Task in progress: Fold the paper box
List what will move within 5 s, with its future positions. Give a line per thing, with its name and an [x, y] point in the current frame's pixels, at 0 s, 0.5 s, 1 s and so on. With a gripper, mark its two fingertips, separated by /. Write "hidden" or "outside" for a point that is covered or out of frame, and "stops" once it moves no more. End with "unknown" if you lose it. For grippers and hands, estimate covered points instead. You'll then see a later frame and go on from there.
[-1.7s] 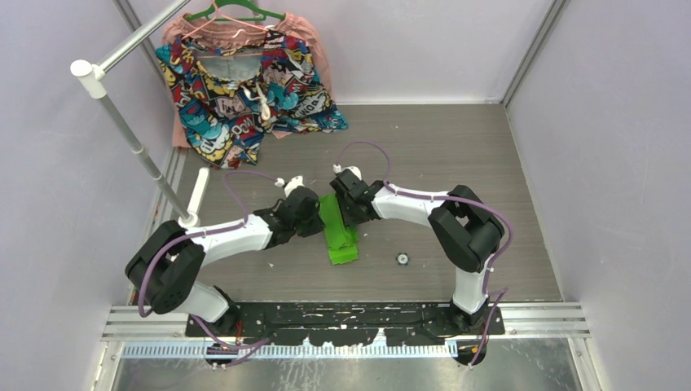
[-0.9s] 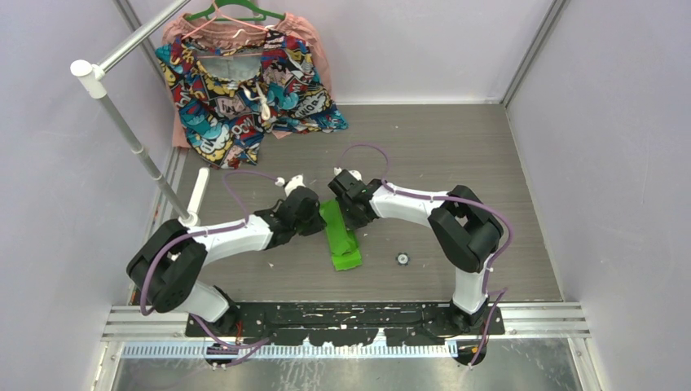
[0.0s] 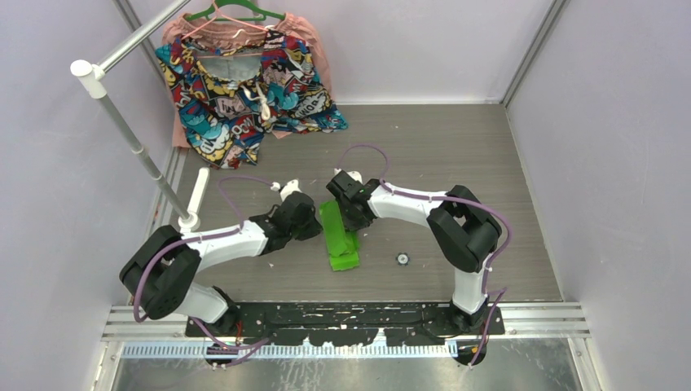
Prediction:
green paper box: [340, 234] [341, 234] [341, 233] [342, 232] [347, 228] [353, 227] [353, 225] [350, 225] [349, 221] [349, 216] [349, 215]
robot's left gripper: [320, 227]/[321, 226] [319, 227]/[320, 227] [319, 230]/[320, 230] [317, 228]/[318, 228] [328, 216]/[328, 216] [335, 204]/[336, 204] [348, 195]/[349, 195] [351, 198]/[351, 197] [327, 208]/[328, 208] [301, 237]/[304, 236] [311, 244]/[317, 239]
robot's right gripper: [349, 229]/[356, 228] [345, 230]/[360, 227] [344, 225]/[358, 223] [347, 217]/[361, 214] [367, 201]/[380, 201] [375, 192]/[388, 193] [370, 203]/[382, 203] [377, 217]/[382, 217] [376, 216]/[380, 216] [385, 222]/[389, 222] [384, 222]/[387, 222]

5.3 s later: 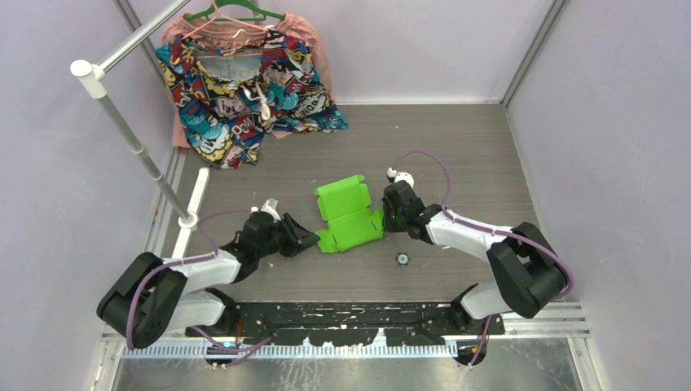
green paper box: [349, 215] [349, 215] [357, 208] [362, 204] [362, 208] [366, 208] [370, 210] [379, 220] [363, 212] [349, 206] [345, 205]
robot's left gripper: [313, 241]/[318, 236] [321, 242]/[325, 238] [329, 233]/[331, 230] [345, 210]/[349, 208] [345, 228]/[350, 227] [346, 230]/[352, 230] [348, 229]/[352, 229] [348, 226]/[352, 227] [339, 225]/[342, 225] [318, 222]/[321, 222] [318, 222]/[321, 222]
robot's right gripper: [384, 222]/[387, 222] [382, 224]/[386, 224] [383, 224]/[386, 224] [383, 223]/[386, 223] [384, 223]/[387, 222] [379, 224]/[389, 221] [378, 213]/[389, 211] [387, 203]/[407, 204] [395, 205]/[424, 209] [394, 226]/[410, 232] [378, 223]/[391, 231]

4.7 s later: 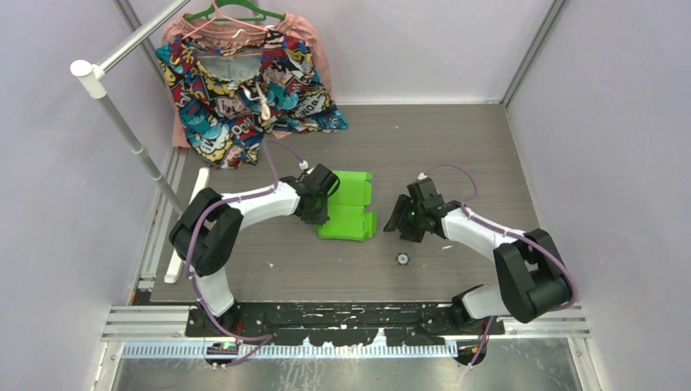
robot's left gripper: [318, 222]/[321, 222] [319, 222]/[322, 222] [319, 222]/[322, 222] [321, 221]/[324, 221] [324, 220]/[327, 220] [327, 220]/[330, 220] [327, 222]/[331, 222] [325, 223]/[329, 224] [329, 224]/[332, 225] stops
robot's right gripper: [386, 229]/[400, 235] [371, 220]/[384, 228] [365, 219]/[376, 227] [361, 215]/[373, 222] [361, 217]/[370, 223] [362, 220]/[372, 225] [355, 214]/[373, 217] [356, 232]/[374, 221] [342, 252]/[355, 238] [342, 245]/[351, 236] [341, 235]/[347, 230]

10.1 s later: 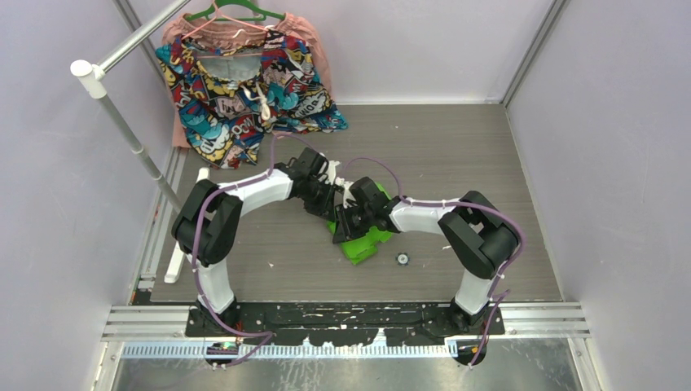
green paper box: [363, 221] [367, 218] [365, 210] [359, 206] [348, 212] [342, 211] stops
robot's left gripper: [333, 220]/[334, 220] [332, 220]/[334, 220] [335, 224]/[336, 224] [331, 225]/[332, 225] [313, 225]/[314, 225] stops
robot's right gripper: [334, 241]/[339, 240] [329, 242]/[343, 238] [336, 233]/[351, 228] [348, 204]/[367, 200] [376, 226]/[392, 226] [376, 234]/[385, 235] [366, 233]/[379, 235] [360, 230]/[373, 233] [358, 229]/[371, 232] [358, 227]/[371, 231] [355, 224]/[366, 227]

